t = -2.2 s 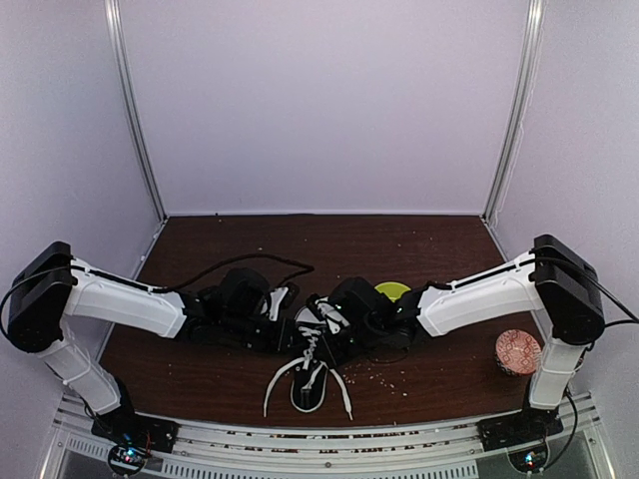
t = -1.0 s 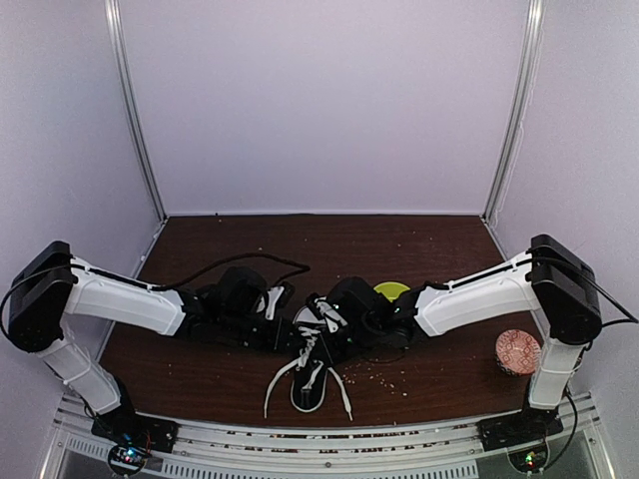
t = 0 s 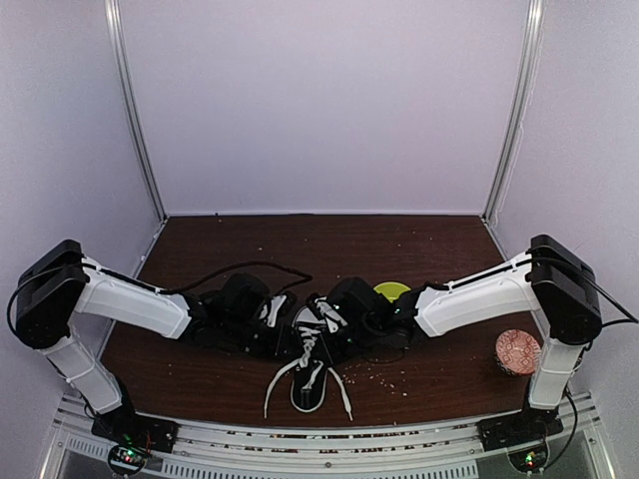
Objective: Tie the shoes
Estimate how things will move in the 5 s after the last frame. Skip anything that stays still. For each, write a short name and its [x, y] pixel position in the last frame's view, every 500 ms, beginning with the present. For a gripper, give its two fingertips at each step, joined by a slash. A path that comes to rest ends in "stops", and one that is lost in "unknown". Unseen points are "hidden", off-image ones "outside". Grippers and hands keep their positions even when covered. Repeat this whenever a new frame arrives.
robot's right gripper: [313, 354]/[313, 354] [314, 355]/[314, 355] [314, 356]/[314, 356] [313, 356]/[313, 356] [313, 356]/[313, 356] [313, 356]/[313, 356] [313, 356]/[313, 356] [314, 356]/[314, 356] [314, 357]/[314, 357] [322, 349]/[327, 348] [325, 348]/[340, 343]

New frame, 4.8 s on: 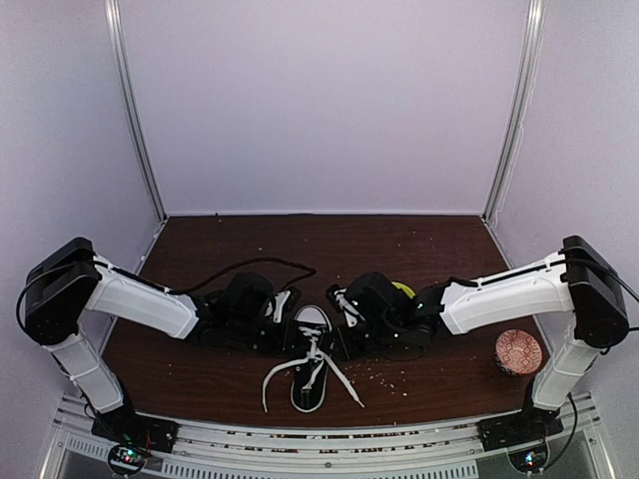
robot's left gripper: [311, 347]/[311, 347] [310, 347]/[310, 347] [310, 347]/[310, 347] [309, 347]/[309, 347] [300, 349]/[300, 349] [293, 348]/[293, 348] [287, 342]/[287, 342] [283, 344]/[283, 344] [280, 339]/[281, 339] [246, 325]/[270, 327] [219, 299]/[244, 296]
robot's right gripper: [326, 349]/[336, 346] [322, 351]/[334, 347] [316, 359]/[323, 356] [319, 358]/[319, 358] [329, 357]/[329, 357] [334, 350]/[334, 350] [343, 347]/[343, 347] [344, 350]/[344, 350] [341, 350]/[342, 350] [342, 343]/[364, 337] [363, 310]/[392, 307]

